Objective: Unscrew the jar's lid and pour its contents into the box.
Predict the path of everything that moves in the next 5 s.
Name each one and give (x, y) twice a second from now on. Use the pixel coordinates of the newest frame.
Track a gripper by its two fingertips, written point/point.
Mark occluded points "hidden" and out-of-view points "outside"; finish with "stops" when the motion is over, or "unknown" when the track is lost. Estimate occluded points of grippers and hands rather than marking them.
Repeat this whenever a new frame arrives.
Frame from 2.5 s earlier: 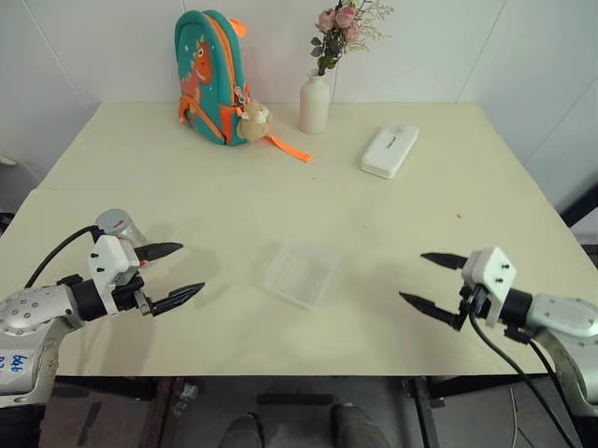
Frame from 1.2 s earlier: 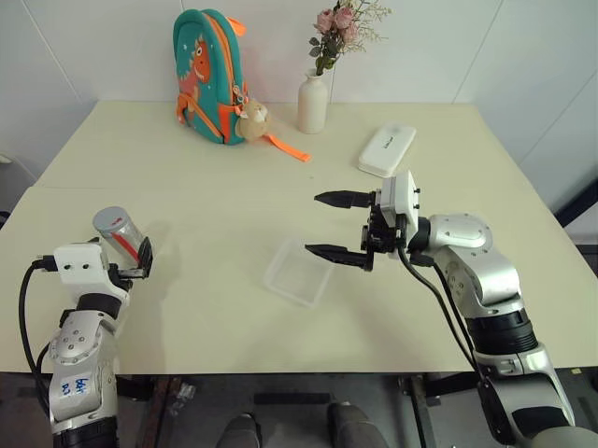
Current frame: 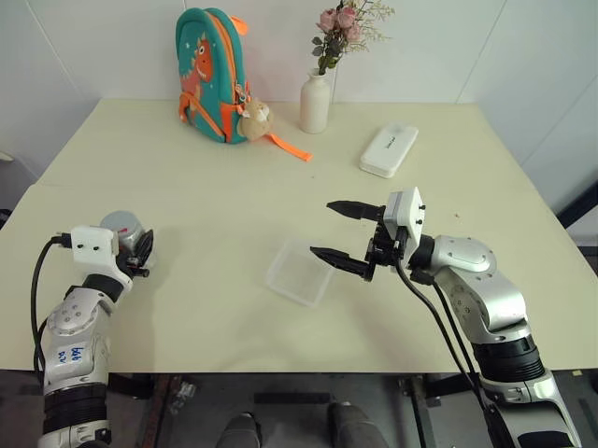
silver jar with red stripe: (130, 243) (171, 229) (214, 234) (257, 240) (257, 240) (259, 250) (260, 254) (246, 246) (246, 242) (251, 240) (253, 240)
grey lid with red mark: (121, 226) (164, 207) (209, 210) (253, 212) (254, 213) (256, 224) (259, 230) (243, 222) (244, 218) (249, 215) (249, 215)
left gripper: (110, 230)/(152, 230) (166, 214)/(200, 220) (221, 219)/(243, 232) (277, 224)/(285, 244) (278, 224)/(286, 244) (280, 237)/(287, 261) (283, 245)/(287, 270) (269, 234)/(274, 259) (269, 230)/(275, 254) (274, 227)/(280, 250) (278, 227)/(282, 251)
right gripper: (326, 204)/(309, 247) (304, 199)/(287, 238) (277, 194)/(260, 230) (249, 189)/(234, 221) (250, 197)/(236, 226) (250, 209)/(243, 241) (247, 214)/(251, 249) (260, 188)/(258, 231) (262, 182)/(257, 227) (271, 181)/(266, 225) (305, 180)/(298, 218)

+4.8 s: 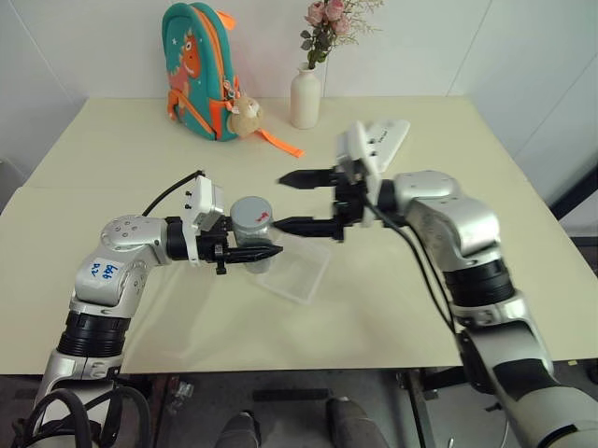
right gripper: (277, 180)/(271, 224) (263, 187)/(257, 230) (235, 177)/(224, 222) (255, 170)/(247, 215) (258, 172)/(252, 217) (237, 179)/(228, 223) (280, 178)/(273, 220) (274, 179)/(269, 222) (242, 180)/(235, 225) (235, 180)/(226, 224) (252, 180)/(246, 223)

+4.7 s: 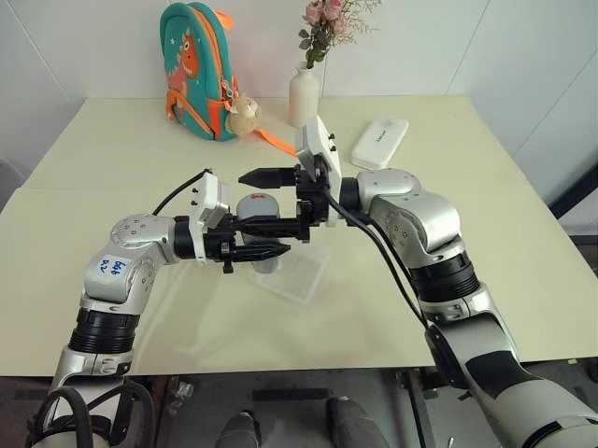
grey lid with red mark: (258, 208) (256, 208) (257, 209) (256, 210) (257, 211) (256, 212) (255, 213) (256, 213) (256, 212) (255, 211) (254, 172)
right gripper: (237, 180)/(229, 224) (262, 179)/(258, 223) (262, 188)/(262, 231) (235, 187)/(232, 232) (233, 173)/(230, 211) (231, 156)/(229, 184) (246, 160)/(241, 185) (242, 172)/(238, 217) (237, 191)/(234, 234) (236, 194)/(232, 228) (234, 161)/(230, 179)

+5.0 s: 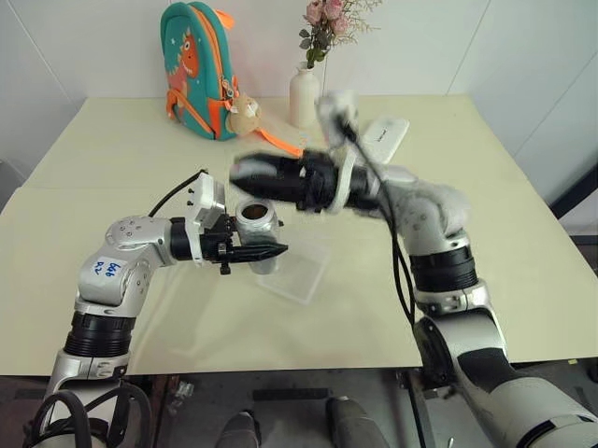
silver jar with red stripe: (259, 237) (253, 234) (246, 221) (248, 212) (252, 200) (270, 193) (274, 184) (243, 170) (211, 157) (157, 197) (155, 201)
grey lid with red mark: (254, 172) (348, 159) (420, 233) (418, 238) (420, 240) (425, 243) hidden hidden hidden (426, 241) (425, 240)
left gripper: (283, 224)/(289, 246) (278, 222)/(283, 245) (269, 208)/(277, 231) (268, 200)/(277, 221) (266, 188)/(277, 209) (276, 178)/(290, 201) (288, 184)/(301, 176) (240, 168)/(266, 170) (192, 152)/(231, 163) (136, 188)/(174, 189) (120, 209)/(162, 216)
right gripper: (234, 161)/(230, 179) (338, 147)/(324, 161) (427, 221)/(403, 230) (413, 220)/(388, 242) (383, 216)/(373, 259) (375, 225)/(361, 265) (366, 222)/(349, 257) (363, 226)/(347, 261) (359, 230)/(345, 266) (374, 223)/(361, 267) (371, 229)/(359, 272)

